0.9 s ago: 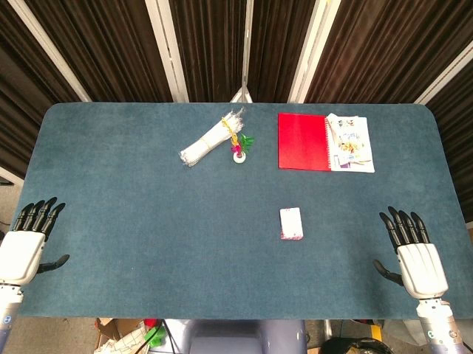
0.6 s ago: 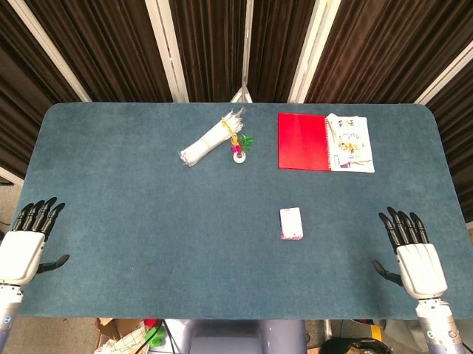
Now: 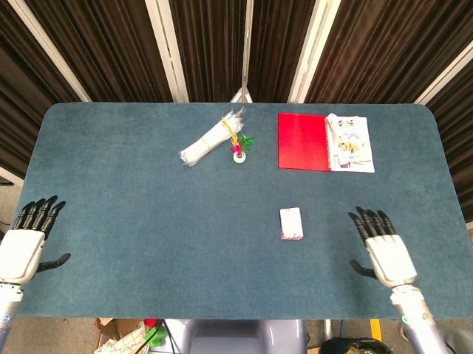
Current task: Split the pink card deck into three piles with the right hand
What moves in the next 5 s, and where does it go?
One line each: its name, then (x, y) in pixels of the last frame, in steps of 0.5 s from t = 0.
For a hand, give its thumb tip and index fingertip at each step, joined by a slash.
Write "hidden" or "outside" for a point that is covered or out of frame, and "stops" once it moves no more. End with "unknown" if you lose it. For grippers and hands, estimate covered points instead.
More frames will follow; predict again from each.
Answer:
pink patterned card pile: (291, 223) (291, 223) (291, 223) (291, 223) (291, 224) (289, 224) (308, 218) (326, 221) stops
right robot hand: (351, 261)/(349, 213) (317, 254)/(307, 209) (297, 246)/(287, 203) (295, 242)/(287, 204) (294, 240)/(287, 205) (292, 240)/(286, 206) (311, 235)/(306, 200) (326, 237)/(324, 203) (325, 240)/(321, 200) (303, 242)/(294, 201) (293, 242)/(285, 205)

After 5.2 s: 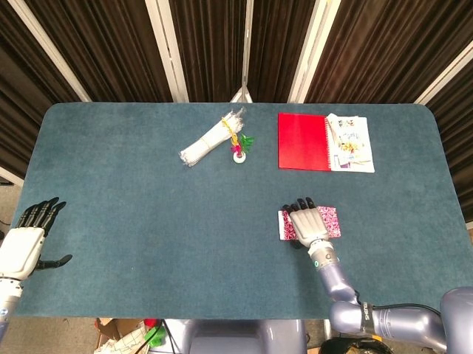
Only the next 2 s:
pink patterned card pile: (289, 225) (289, 226) (280, 227) (262, 229) (252, 229)
right robot hand: (290, 241)/(283, 207) (289, 243)/(284, 209) (281, 243)/(276, 208) (265, 246)/(257, 209) (256, 247)/(246, 206)

